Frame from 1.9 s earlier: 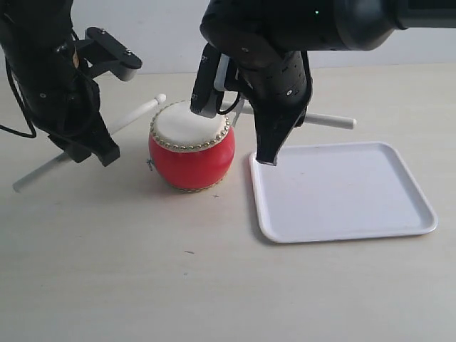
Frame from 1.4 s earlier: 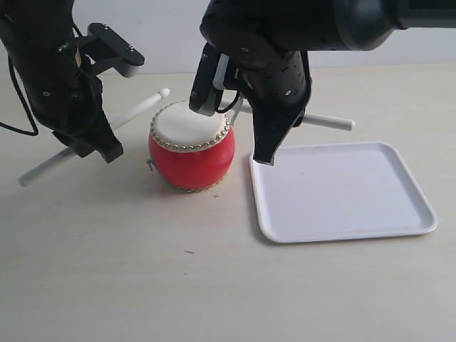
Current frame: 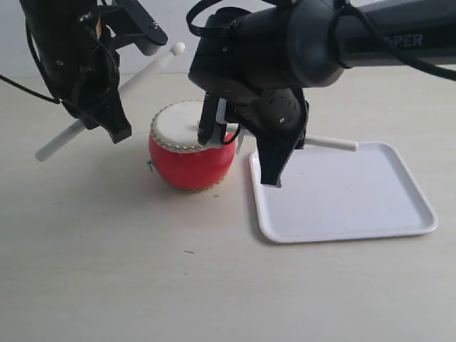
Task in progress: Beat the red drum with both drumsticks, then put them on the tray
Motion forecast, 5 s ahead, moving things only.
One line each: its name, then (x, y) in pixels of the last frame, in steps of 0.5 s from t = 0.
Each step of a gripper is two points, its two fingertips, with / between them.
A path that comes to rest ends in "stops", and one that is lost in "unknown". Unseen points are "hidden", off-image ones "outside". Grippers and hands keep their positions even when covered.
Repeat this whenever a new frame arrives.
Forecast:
white drumstick: (110, 101) (110, 114) (110, 127) (170, 112) (230, 97) (279, 89) (287, 109) (296, 129) (295, 144) (293, 154) (292, 161)
white drumstick: (276, 136) (276, 136) (276, 137) (289, 109) (303, 82) (314, 66) (313, 98) (313, 130) (312, 147) (312, 157) (312, 161)
small red drum: (192, 146) (192, 146) (192, 146) (192, 146) (192, 146) (191, 146) (190, 146) (189, 145) (187, 145) (184, 145) (179, 146)
robot's left gripper: (87, 113)/(94, 124) (104, 171)/(110, 180) (88, 136)/(94, 146) (109, 125)/(118, 134) (240, 98)/(250, 103) (287, 110)/(296, 112) (309, 116)/(318, 115) (309, 146)/(317, 144) (309, 164)/(317, 160) (305, 174)/(313, 170) (304, 179)/(313, 174)
robot's right gripper: (298, 151)/(300, 139) (304, 112)/(307, 99) (298, 150)/(301, 138) (298, 140)/(301, 128) (308, 81)/(318, 73) (306, 73)/(317, 66) (318, 120)/(328, 114) (311, 151)/(320, 145) (311, 165)/(319, 159) (310, 179)/(318, 173) (311, 182)/(319, 176)

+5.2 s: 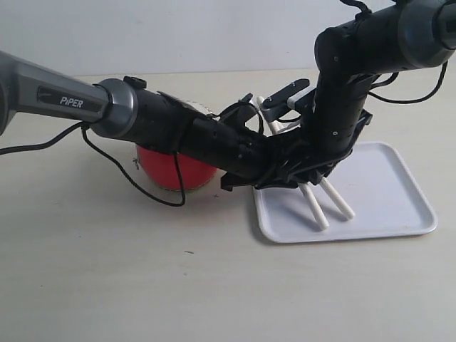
white drumstick: (292, 163) (292, 166) (292, 168) (291, 175) (289, 181) (284, 184) (285, 184) (285, 184) (283, 186) stops
white drumstick: (312, 163) (311, 167) (311, 171) (308, 180) (305, 189) (307, 191) (313, 184) (313, 185) (312, 188) stops
robot's left gripper: (301, 183)/(310, 178) (302, 186)/(311, 181) (300, 189)/(309, 184) (299, 184)/(308, 180) (293, 190)/(303, 186) (284, 195)/(306, 188) (285, 194)/(309, 186) (291, 174)/(315, 164) (291, 115)/(315, 106) outside outside
robot's right gripper: (310, 183)/(318, 177) (307, 187)/(315, 181) (306, 188)/(315, 182) (313, 189)/(322, 184) (308, 206)/(317, 202) (311, 208)/(319, 203) (314, 202)/(323, 198) (320, 198)/(339, 187) (311, 143)/(331, 134) (260, 6)/(260, 6) outside

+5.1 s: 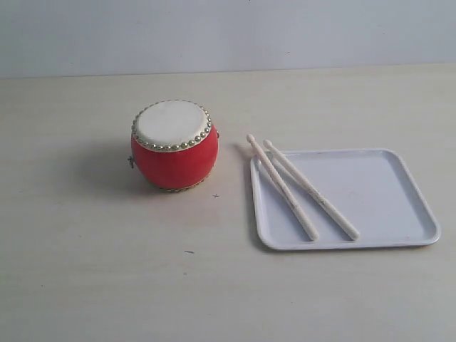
robot's right gripper: outside outside outside outside outside (452, 215)/(453, 215) stops

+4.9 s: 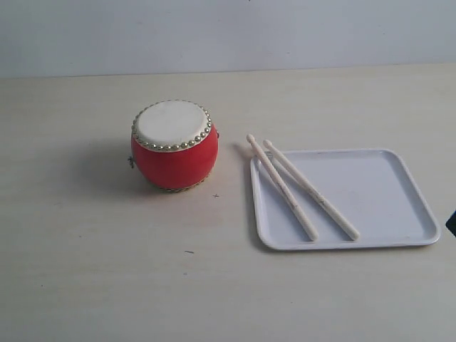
robot's right gripper: (452, 215)/(453, 215) (452, 215)/(453, 215) (452, 215)/(453, 215) (452, 215)/(453, 215) (452, 215)/(453, 215) (452, 215)/(453, 215) (452, 215)/(453, 215) (452, 215)/(453, 215) outside outside outside

